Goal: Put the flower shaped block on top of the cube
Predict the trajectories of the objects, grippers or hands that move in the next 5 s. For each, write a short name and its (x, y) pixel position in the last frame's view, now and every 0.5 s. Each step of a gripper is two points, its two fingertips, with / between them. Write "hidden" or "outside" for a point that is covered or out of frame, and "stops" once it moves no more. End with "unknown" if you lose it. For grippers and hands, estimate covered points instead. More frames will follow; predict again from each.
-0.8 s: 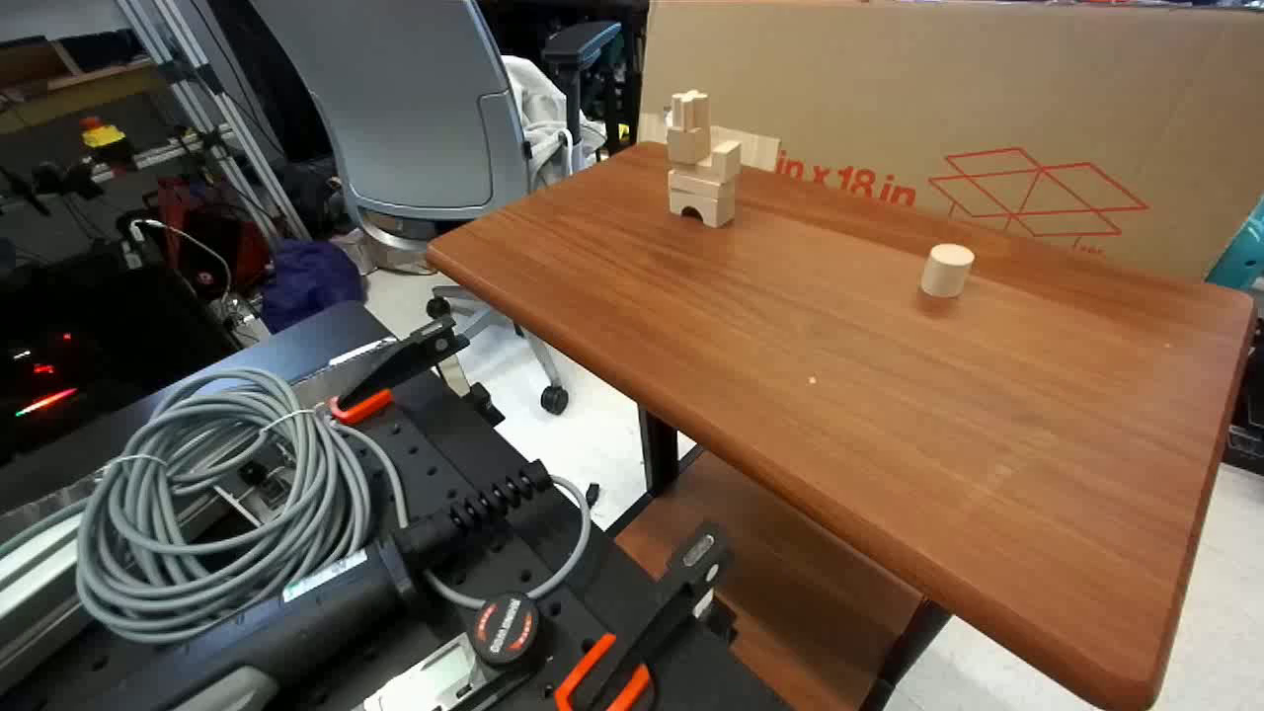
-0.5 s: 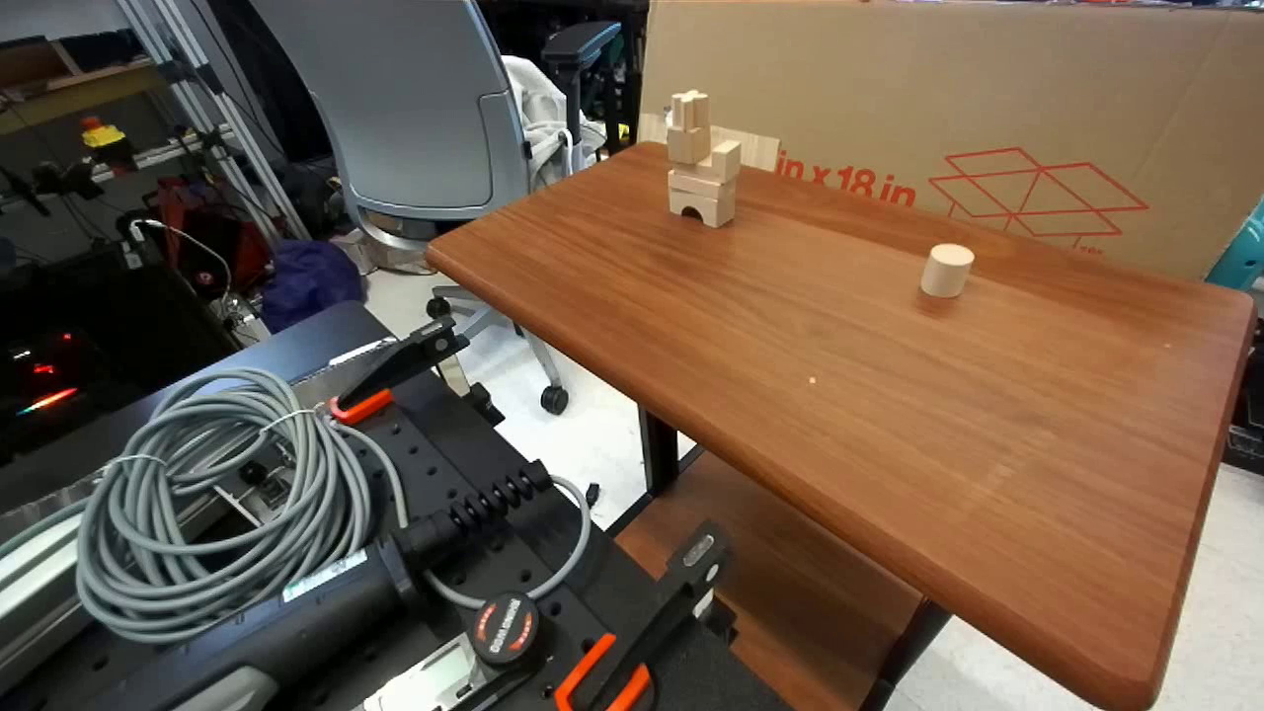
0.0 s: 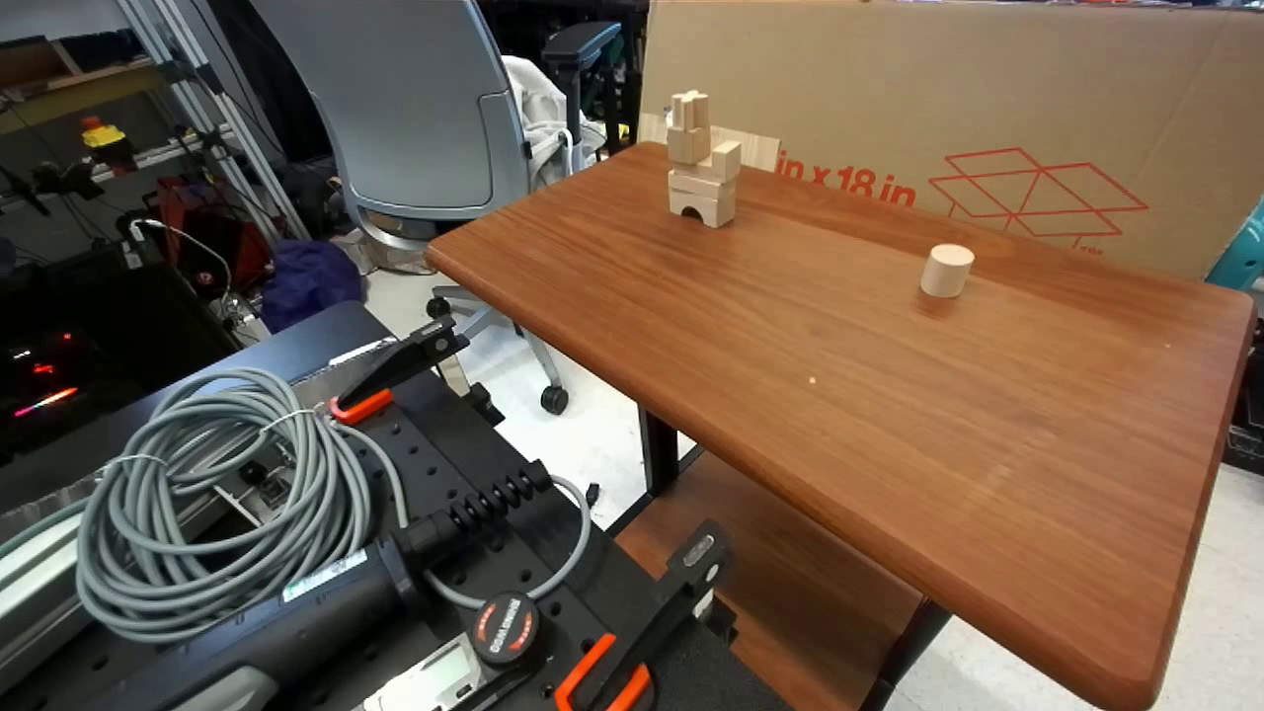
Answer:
flower-shaped wooden block: (689, 111) (689, 111) (689, 111) (689, 111) (689, 111) (689, 111) (696, 94) (704, 75) (711, 57) (837, 86) (947, 119)
robot gripper: outside outside (600, 2)/(701, 14) (612, 45)/(712, 60) (622, 65)/(717, 85) (628, 73)/(715, 92) (645, 66)/(714, 82) (663, 59)/(712, 69) (681, 51)/(711, 57) (803, 76)/(841, 87) (910, 105)/(955, 121)

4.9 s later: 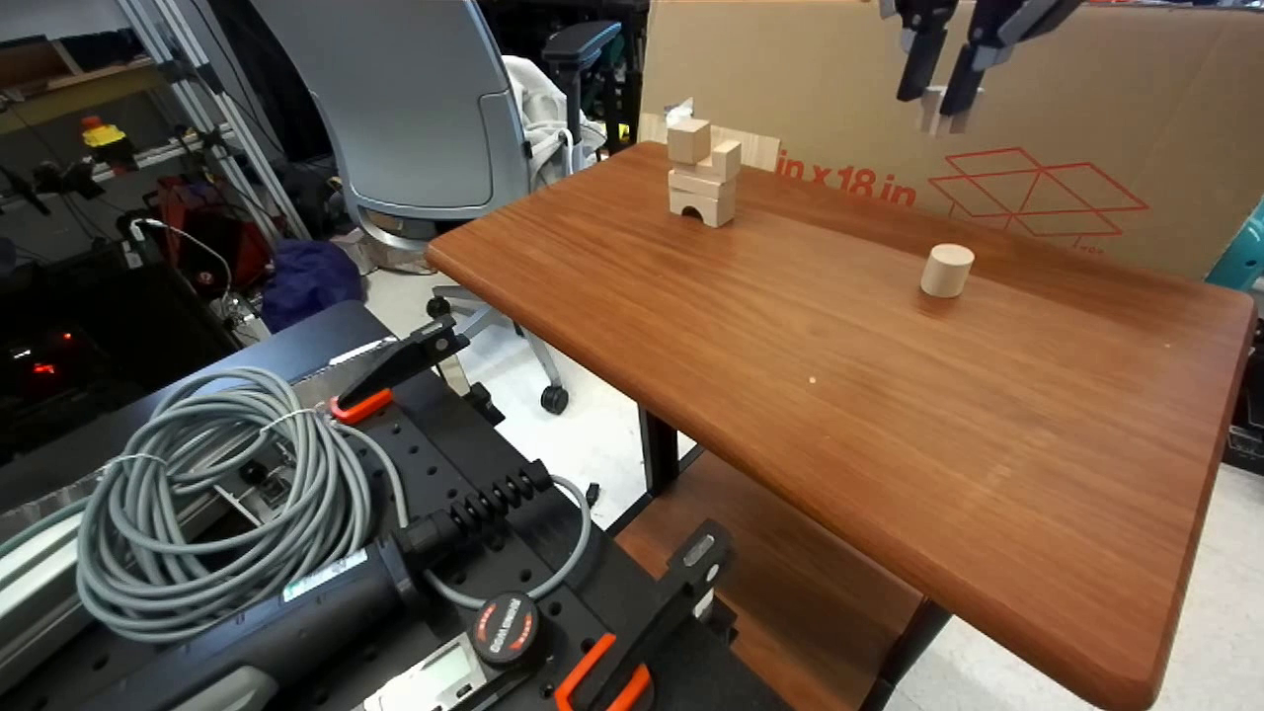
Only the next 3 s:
flower-shaped wooden block: (946, 111) (956, 171) (958, 215) (955, 229) stops
robot gripper: (909, 97)/(954, 113) (920, 157)/(963, 174) (923, 201)/(963, 219) (920, 216)/(960, 234) (917, 218)/(972, 245) (902, 169)/(998, 207) (881, 36)/(1025, 67)

